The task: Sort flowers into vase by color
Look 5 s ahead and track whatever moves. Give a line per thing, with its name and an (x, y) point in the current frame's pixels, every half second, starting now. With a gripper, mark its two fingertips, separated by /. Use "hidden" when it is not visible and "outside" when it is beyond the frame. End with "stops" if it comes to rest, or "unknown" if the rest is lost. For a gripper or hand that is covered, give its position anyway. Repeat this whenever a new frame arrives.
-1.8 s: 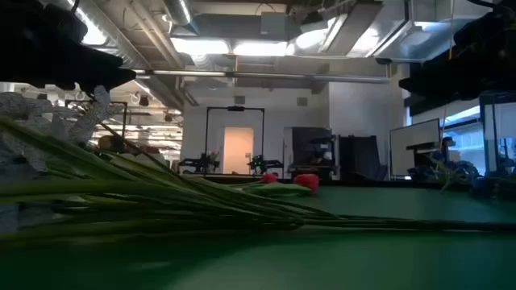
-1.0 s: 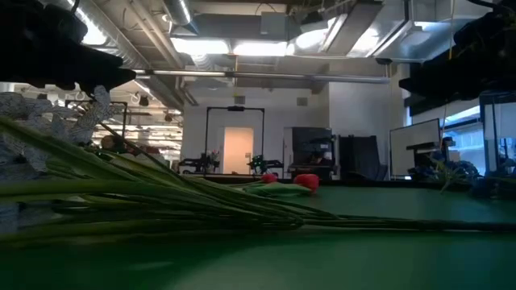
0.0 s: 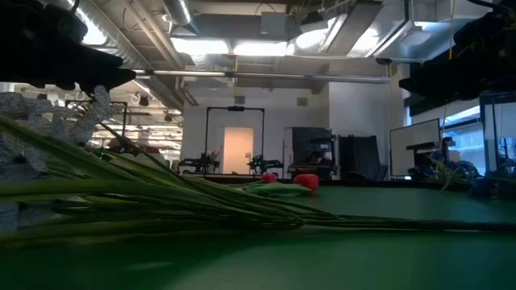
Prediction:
blue flower bunch: (450, 173) (450, 173) (450, 173) (450, 173) (450, 173) (432, 174) (403, 175) (373, 177) (364, 177) stops
left gripper: (135, 75)/(123, 61) (135, 75)/(123, 61) (135, 75)/(123, 61) (135, 75)/(123, 61) (135, 75)/(123, 61) (135, 75)/(123, 61) (135, 75)/(123, 61) (135, 75)/(123, 61) (133, 48)/(120, 31) (147, 32)/(140, 12) (192, 74)/(200, 60)
right gripper: (399, 83)/(401, 85) (396, 102)/(404, 105) (393, 120)/(407, 126) (413, 152)/(435, 156) (432, 177)/(454, 179) (437, 185)/(454, 186) (436, 186)/(449, 187) (435, 188)/(444, 189) (395, 163)/(401, 164) (352, 127)/(356, 129) (365, 80)/(369, 83)

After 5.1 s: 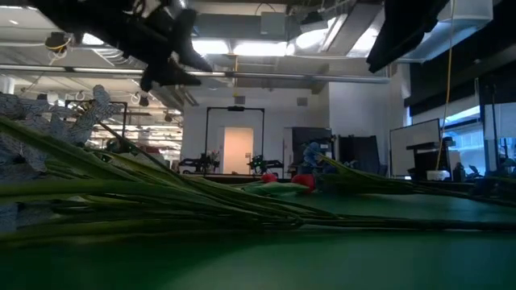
yellow tulip: hidden hidden hidden hidden (158, 74) (98, 11) (118, 11) (138, 11) (158, 10) (178, 11) (199, 14)
left gripper: (201, 83)/(212, 70) (148, 147)/(166, 140) (140, 164)/(153, 161) (143, 158)/(148, 157) (149, 76)/(154, 75) (102, 14)/(108, 14) (118, 10)/(124, 10) (134, 6)/(140, 6) (152, 6)/(160, 6) (164, 6)/(173, 6) outside
right gripper: (368, 69)/(373, 72) (375, 71)/(378, 73) (380, 62)/(384, 64) (383, 56)/(387, 58) (376, 48)/(380, 51) (351, 22)/(355, 25) (329, 22)/(334, 25) (308, 22)/(313, 24) (299, 23)/(304, 24) (298, 23)/(303, 24) outside

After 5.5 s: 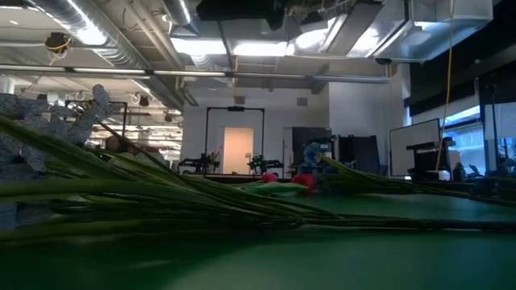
yellow tulip: (219, 18) hidden hidden hidden (52, 19) (55, 27) (61, 42) (53, 36) stops

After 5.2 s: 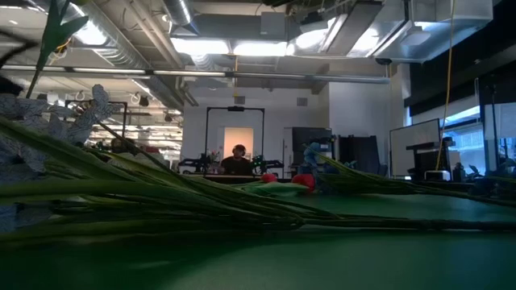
yellow tulip: (53, 36) (53, 36) (53, 36) (53, 36) (53, 36) (53, 36) (47, 34) (55, 37) (47, 35) (39, 33) (35, 31)
yellow tulip: hidden hidden (39, 20) (91, 18) (156, 16) (93, 18) (50, 24) (58, 31) (57, 28) stops

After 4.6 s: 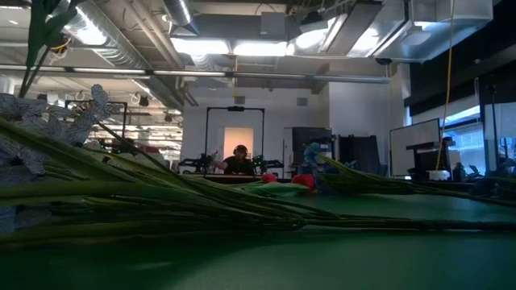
yellow tulip: (37, 32) (35, 31) (30, 31) stops
yellow tulip: (55, 26) (55, 27) (55, 29) (55, 34) (53, 39) stops

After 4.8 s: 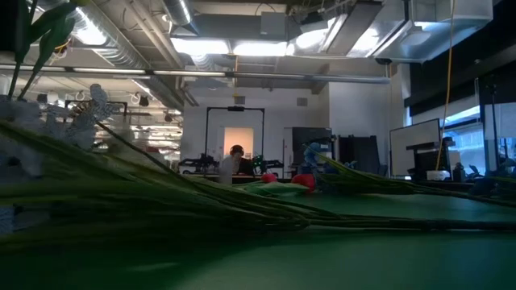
yellow tulip: (53, 39) (53, 39) (61, 42) (61, 43) (61, 43) (62, 44) stops

